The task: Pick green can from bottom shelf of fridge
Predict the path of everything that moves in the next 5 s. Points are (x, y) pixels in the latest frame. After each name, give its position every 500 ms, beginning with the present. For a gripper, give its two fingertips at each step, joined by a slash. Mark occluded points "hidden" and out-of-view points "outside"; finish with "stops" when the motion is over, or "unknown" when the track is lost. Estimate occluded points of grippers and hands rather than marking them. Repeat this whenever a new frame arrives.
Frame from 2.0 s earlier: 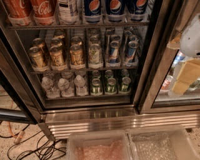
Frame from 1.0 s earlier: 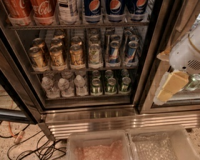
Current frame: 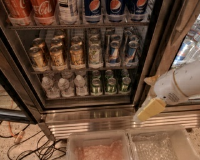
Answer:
robot gripper: (135, 120)/(144, 80) (123, 125)/(137, 90) (115, 128)/(131, 96) (108, 131)/(127, 105) (104, 134)/(126, 114) (98, 131)/(123, 114) (93, 123)/(120, 109) (92, 124)/(119, 110) (92, 123)/(119, 112) (91, 120)/(119, 112) (86, 118)/(115, 110)

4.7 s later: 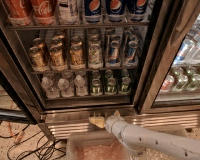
robot gripper: (89, 119)/(117, 111) (86, 116)/(115, 109) (87, 113)/(117, 108) (88, 111)/(118, 108) (90, 108)/(119, 108) (90, 104)/(120, 104) (89, 99)/(120, 100) (91, 98)/(122, 99) (93, 97)/(124, 99) (97, 94)/(120, 96) (100, 92)/(119, 94)

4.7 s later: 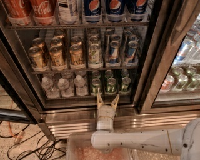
green soda can: (111, 86) (111, 86) (111, 86) (111, 86) (111, 86) (111, 86) (111, 86) (111, 86) (111, 85) (111, 83) (110, 82)
robot gripper: (98, 93)/(119, 95) (101, 91)/(119, 93) (103, 90)/(119, 92) (105, 88)/(119, 90) (104, 86)/(119, 89) (104, 84)/(119, 87) (105, 83)/(119, 85) (105, 82)/(119, 84) (106, 82)/(118, 83) (105, 79)/(118, 82) (104, 77)/(118, 80)

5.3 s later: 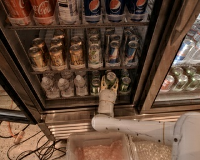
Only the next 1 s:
green soda can: (110, 80) (113, 84) (118, 87)
robot gripper: (104, 76)/(117, 78) (106, 79)/(121, 81) (110, 83)/(126, 84)

